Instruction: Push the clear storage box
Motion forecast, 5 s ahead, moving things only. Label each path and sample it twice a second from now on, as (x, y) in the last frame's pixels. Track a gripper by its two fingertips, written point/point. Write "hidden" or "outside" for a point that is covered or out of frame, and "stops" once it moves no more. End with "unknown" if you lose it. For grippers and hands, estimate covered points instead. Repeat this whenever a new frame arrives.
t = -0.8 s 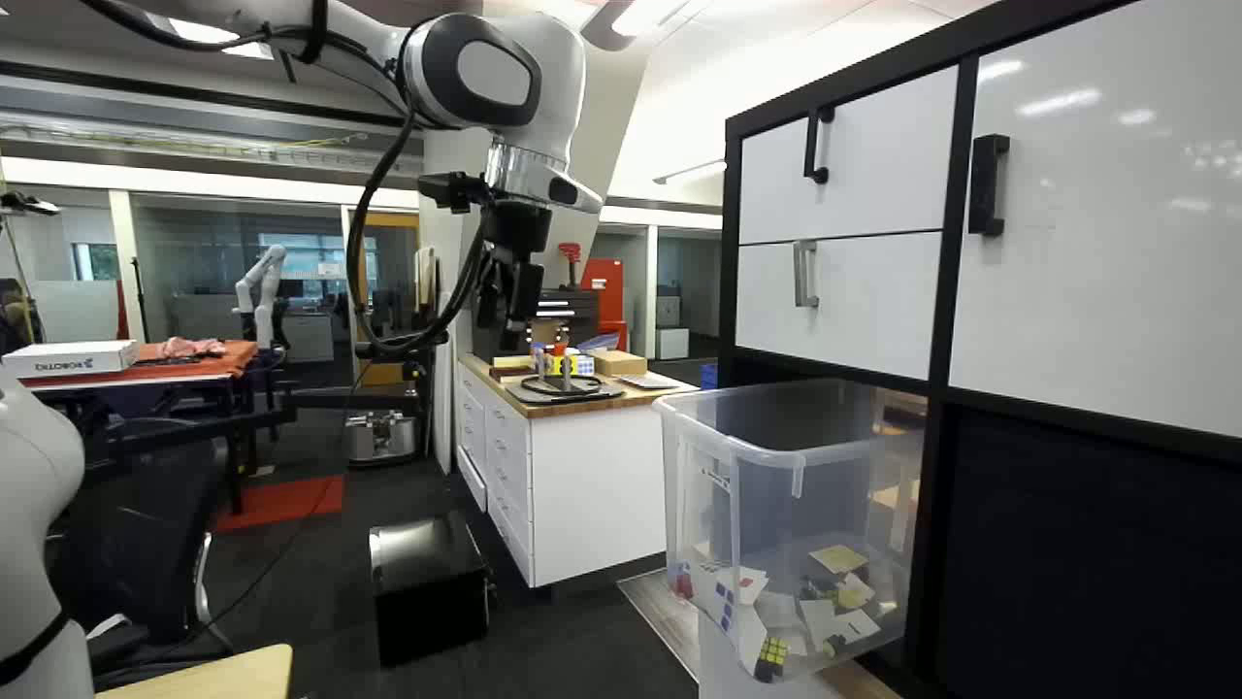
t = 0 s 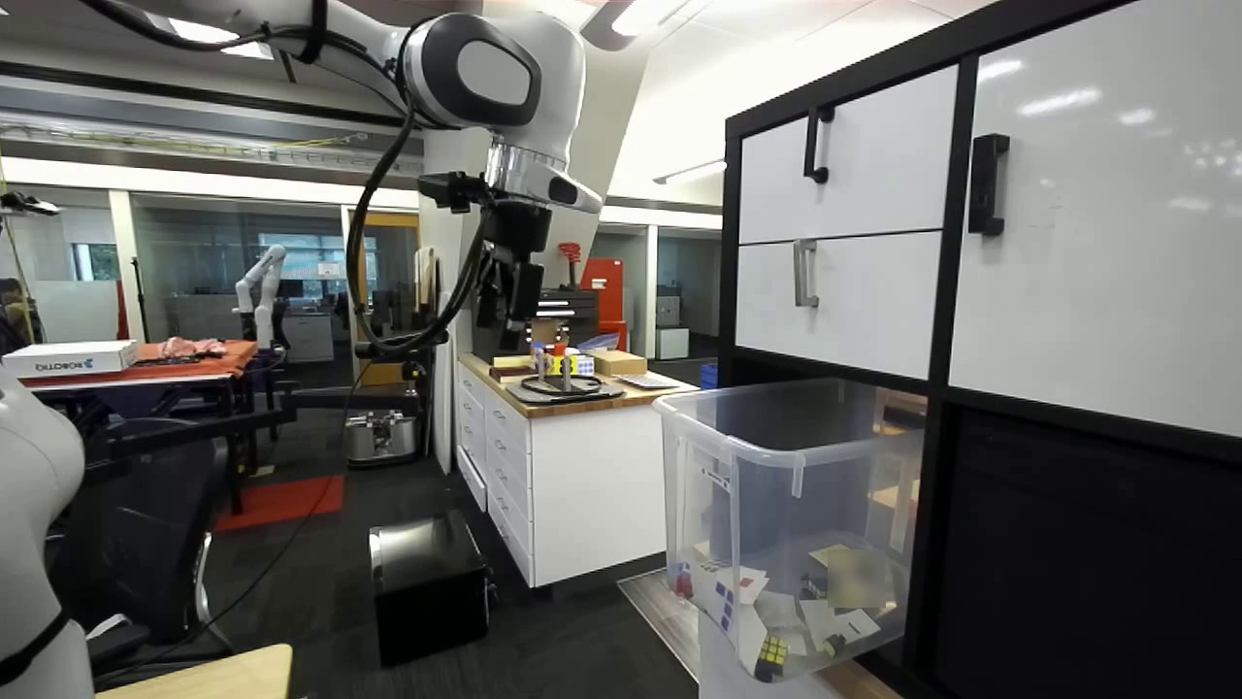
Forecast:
black robot gripper: (510, 346)/(489, 334) (518, 351)/(496, 338) (545, 388)/(529, 369) (590, 423)/(583, 399) (624, 445)/(623, 418) (642, 453)/(644, 425) (665, 473)/(668, 444) (691, 511)/(693, 479) (695, 523)/(697, 490) (712, 505)/(713, 475) (736, 497)/(737, 469)

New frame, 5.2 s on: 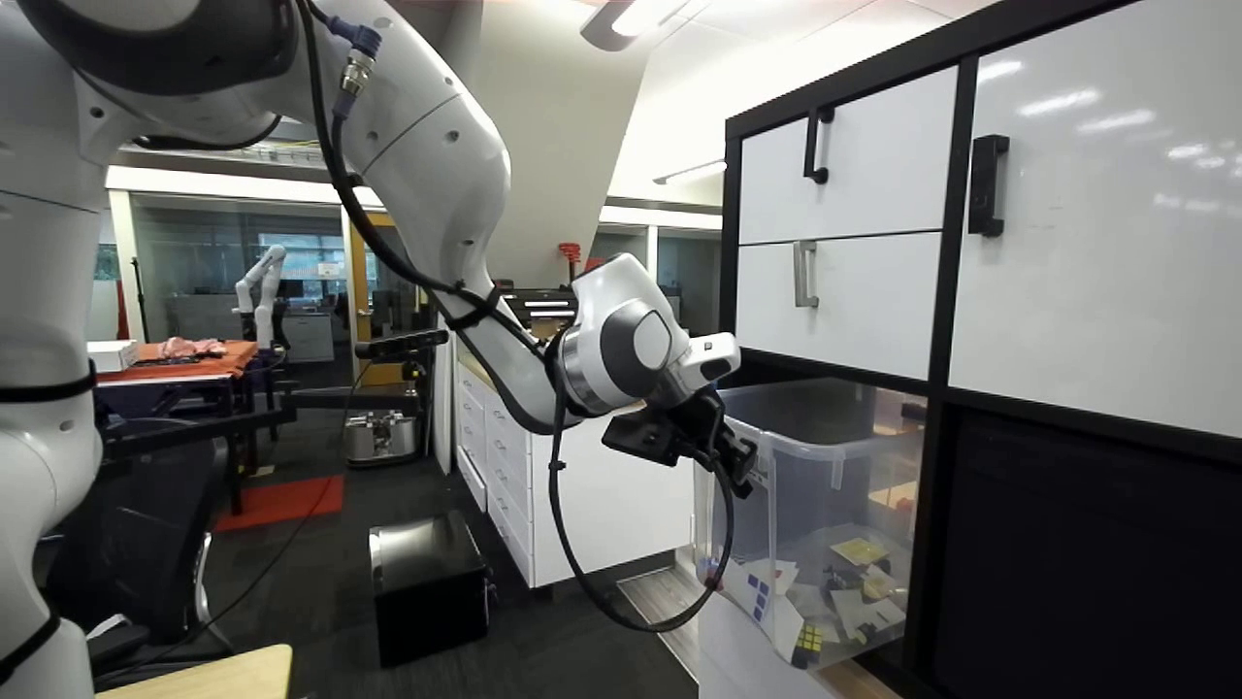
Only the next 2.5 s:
clear plastic storage box: (817, 515) (831, 508) (842, 505) stops
black robot gripper: (745, 495)/(747, 468) (764, 487)/(764, 462) (782, 480)/(780, 456) (784, 504)/(780, 478) (762, 528)/(762, 500) (745, 530)/(747, 501)

